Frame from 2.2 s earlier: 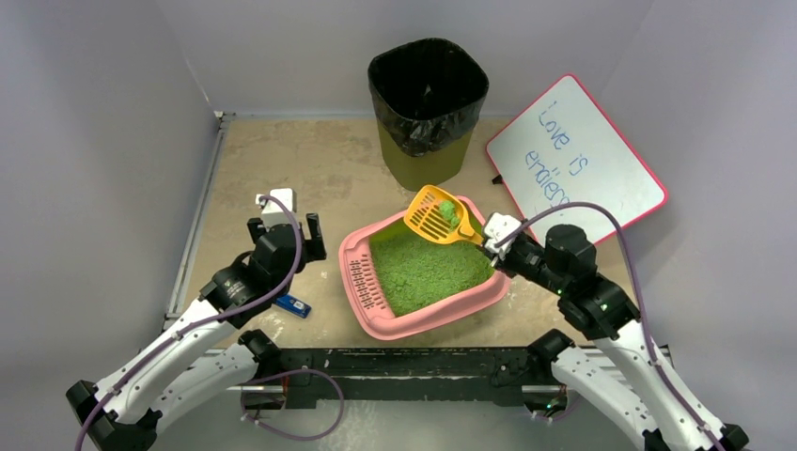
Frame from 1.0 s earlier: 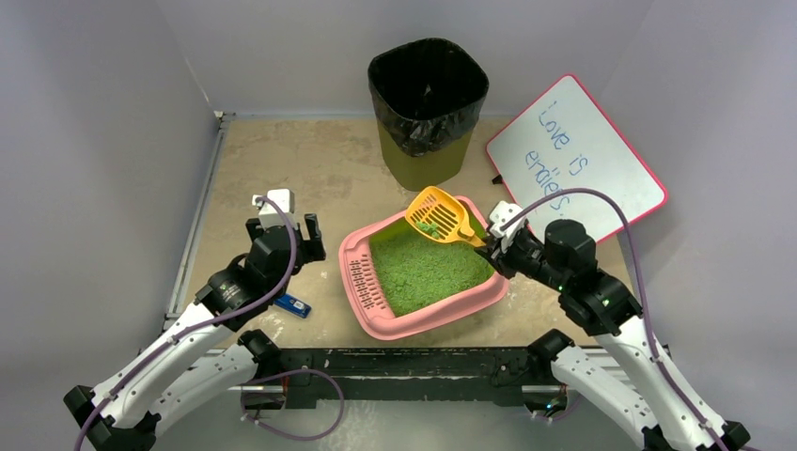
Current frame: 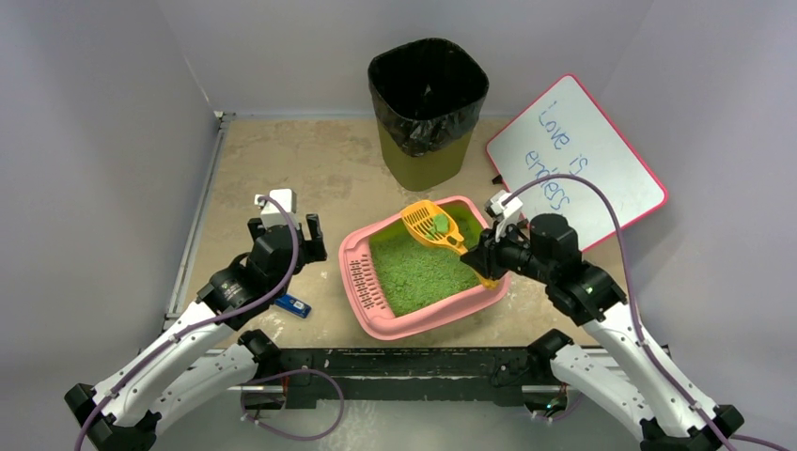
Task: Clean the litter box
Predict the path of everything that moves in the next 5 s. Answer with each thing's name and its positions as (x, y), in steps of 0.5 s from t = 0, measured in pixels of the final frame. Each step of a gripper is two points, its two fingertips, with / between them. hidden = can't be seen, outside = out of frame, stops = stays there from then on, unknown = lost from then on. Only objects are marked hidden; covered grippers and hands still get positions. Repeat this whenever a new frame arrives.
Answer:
yellow litter scoop: (443, 235) (457, 212) (465, 201) (471, 166) (460, 141) (458, 92) (473, 72) (477, 64) (472, 67) (480, 58) (478, 61)
green litter clump: (440, 224) (455, 201) (463, 191) (470, 156) (456, 131) (452, 90) (462, 64) hidden hidden (447, 77) hidden
robot's right gripper: (462, 255)/(466, 251) (488, 227)/(491, 221) (496, 225)/(499, 219) (499, 193)/(504, 188) (484, 164)/(488, 158) (482, 111)/(487, 106) (492, 91)/(496, 84) (494, 77)/(496, 71) (489, 81)/(489, 75) (499, 66)/(499, 60) (496, 70)/(494, 64)

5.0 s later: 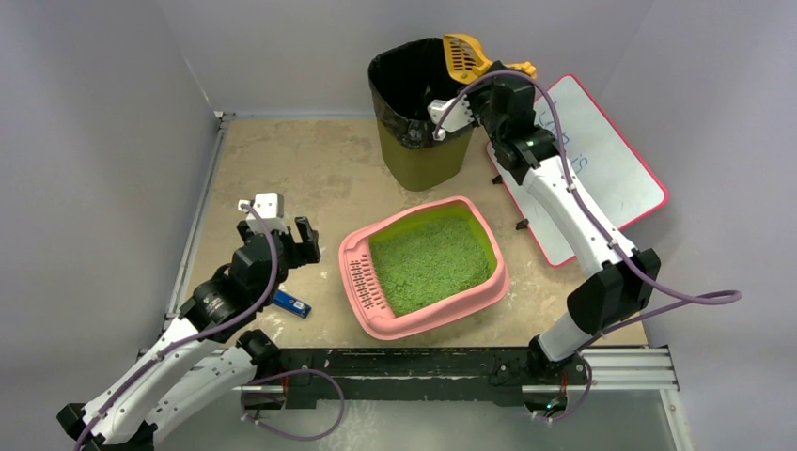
yellow litter scoop: (478, 61) (476, 57) (471, 59) (475, 55) (481, 54) (512, 85) (486, 166) (466, 197) (449, 224) (441, 239) (437, 245)
robot's left gripper: (281, 233)/(316, 231) (282, 233)/(316, 232) (283, 233)/(317, 232) (285, 233)/(319, 233) (311, 218)/(340, 227) (352, 216)/(375, 230) (340, 218)/(368, 226) (299, 217)/(336, 220) (287, 224)/(324, 226) stops
robot's right gripper: (496, 69)/(494, 64) (494, 64)/(492, 59) (489, 64)/(487, 59) (489, 74)/(487, 68) (499, 74)/(502, 67) (523, 119)/(531, 115) (489, 191)/(495, 192) (464, 229)/(468, 232) (441, 248)/(445, 252) (428, 260)/(432, 264) (424, 262)/(428, 267)

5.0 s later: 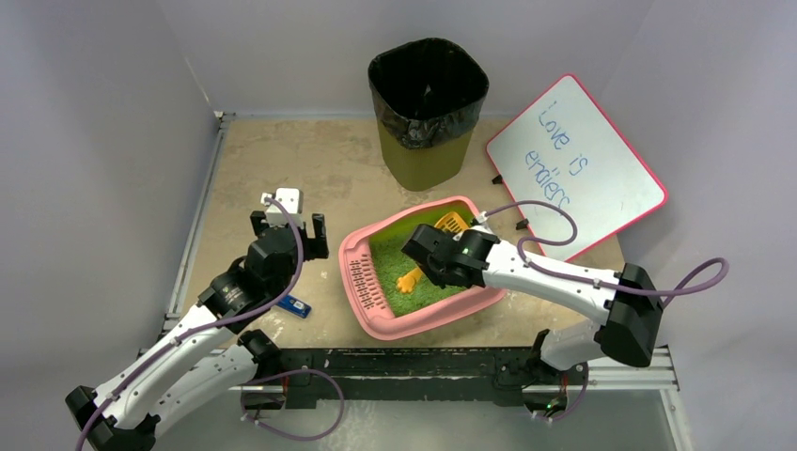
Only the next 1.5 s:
yellow litter scoop: (437, 245) (435, 261) stops
robot's left gripper: (285, 224)/(323, 226) (286, 224)/(324, 227) (294, 224)/(331, 228) (294, 208)/(330, 211)
robot's right gripper: (424, 262)/(428, 267) (420, 251)/(436, 270) (431, 229)/(462, 253) (467, 214)/(503, 221)

